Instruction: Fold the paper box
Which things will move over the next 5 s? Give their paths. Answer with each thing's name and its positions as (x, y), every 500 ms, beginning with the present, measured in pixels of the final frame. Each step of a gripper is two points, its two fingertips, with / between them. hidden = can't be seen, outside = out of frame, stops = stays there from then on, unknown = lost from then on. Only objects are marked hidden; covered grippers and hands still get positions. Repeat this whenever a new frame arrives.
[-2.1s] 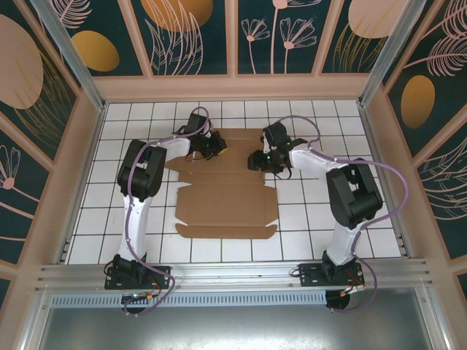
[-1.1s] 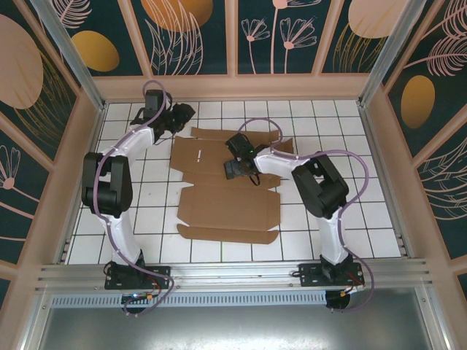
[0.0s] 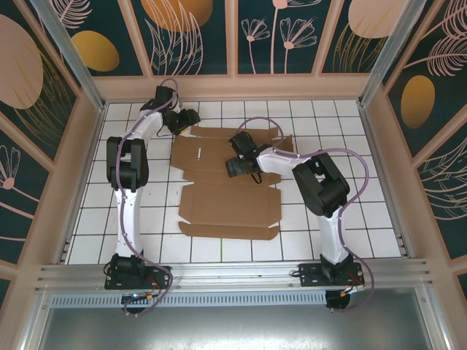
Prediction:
robot's left gripper: (187, 128)/(197, 122) (191, 132)/(199, 126) (201, 134)/(209, 127) (203, 127)/(211, 122) (207, 126)/(215, 121) (206, 128)/(215, 121) (166, 138)/(177, 131) (181, 150)/(188, 144) (186, 149)/(189, 146) (203, 145)/(209, 139) (211, 149)/(220, 141)

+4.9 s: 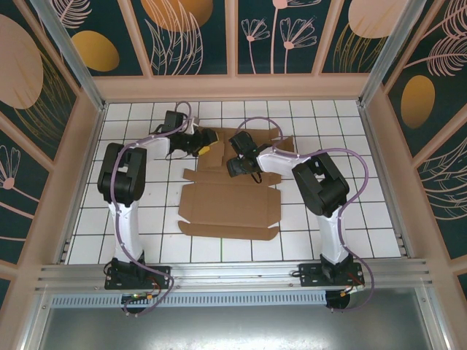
robot's left gripper: (209, 148)/(218, 140) (212, 149)/(221, 142) (188, 131)/(200, 125) (182, 147)/(192, 142) (184, 142)/(184, 142) (198, 144)/(199, 145) (182, 140)/(197, 138) (181, 168)/(198, 163) (186, 170)/(201, 165) (196, 169)/(208, 164) (205, 173)/(216, 169)

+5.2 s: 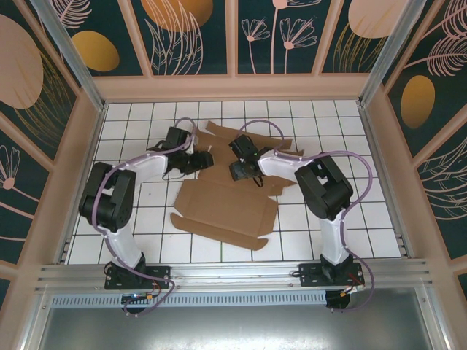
brown cardboard box: (234, 186) (236, 188) (236, 188) (227, 176) (223, 172) (223, 172) (224, 171) (224, 171) (219, 153) (215, 156) (211, 157)
robot's left gripper: (201, 166)/(211, 162) (223, 145)/(223, 145) (226, 173)/(226, 173) (229, 157)/(229, 157) (228, 152)/(228, 152) (205, 169)/(205, 169) (207, 168)/(207, 167) (207, 168)/(207, 167) (208, 166)/(208, 166) (208, 120)/(212, 116) (223, 114)/(230, 106)
robot's right gripper: (237, 173)/(252, 168) (255, 144)/(264, 145) (262, 157)/(262, 157) (263, 173)/(263, 173) (263, 153)/(276, 156) (273, 154)/(285, 160) (272, 161)/(281, 167) (274, 173)/(281, 178) (271, 158)/(272, 158) (261, 141)/(263, 141) (253, 137)/(254, 135)

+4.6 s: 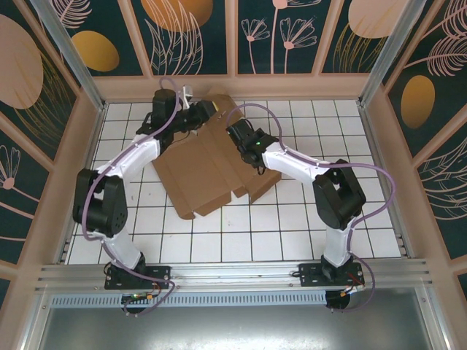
brown cardboard box: (214, 157) (211, 157) (207, 156) (205, 159) (204, 161) (205, 157) (212, 157) (220, 161) (221, 166) stops
robot's left gripper: (212, 113)/(217, 108) (225, 112)/(231, 104) (225, 115)/(230, 108) (224, 115)/(224, 115) (213, 119)/(213, 119) (211, 112)/(211, 112) (202, 114)/(202, 113) (199, 122)/(199, 122) (201, 132)/(201, 132) (200, 135)/(200, 135) (200, 136)/(200, 136)
robot's right gripper: (259, 140)/(261, 139) (251, 136)/(252, 135) (246, 135)/(247, 134) (242, 139)/(249, 131) (217, 149)/(218, 148) (212, 198)/(212, 198) (232, 189)/(232, 189) (257, 183)/(257, 183) (260, 182)/(260, 182) (246, 199)/(246, 199) (249, 193)/(252, 191)

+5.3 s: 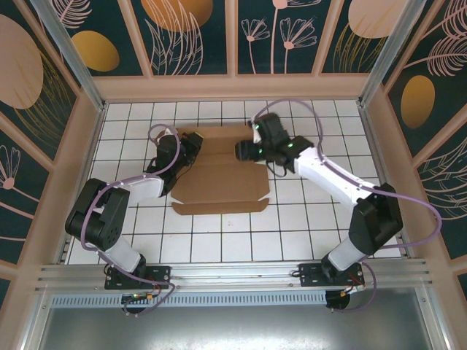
robot's right gripper: (239, 151)/(254, 150) (254, 127)/(267, 134) (248, 130)/(259, 139) (249, 124)/(260, 131) (246, 128)/(257, 136) (248, 130)/(254, 138) (267, 147)/(268, 147) (262, 158)/(266, 159) (265, 151)/(273, 154) (256, 153)/(263, 156) (247, 155)/(253, 156)

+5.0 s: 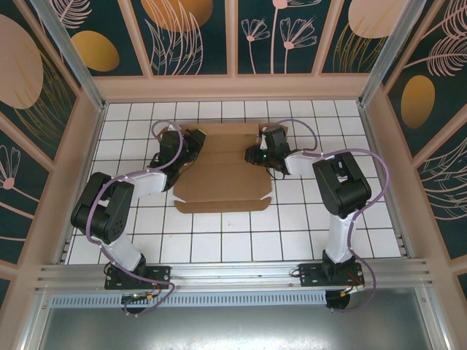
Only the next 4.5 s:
brown cardboard box: (223, 166) (223, 166) (223, 166) (223, 166) (223, 166) (222, 165) (222, 163) (228, 163) (232, 162) (233, 161)
robot's left gripper: (204, 134)/(204, 134) (204, 135)/(204, 135) (203, 135)/(203, 135) (203, 135)/(204, 135) (205, 135)/(205, 135) (207, 130)/(207, 130) (210, 123)/(210, 123) (213, 125)/(213, 125) (215, 123)/(215, 123) (215, 121)/(215, 121)
robot's right gripper: (247, 155)/(253, 156) (246, 155)/(251, 156) (258, 145)/(265, 145) (297, 129)/(302, 130) (279, 142)/(283, 140) (269, 146)/(274, 143) (266, 145)/(270, 142) (264, 142)/(268, 139) (262, 139)/(266, 137) (266, 139)/(271, 137)

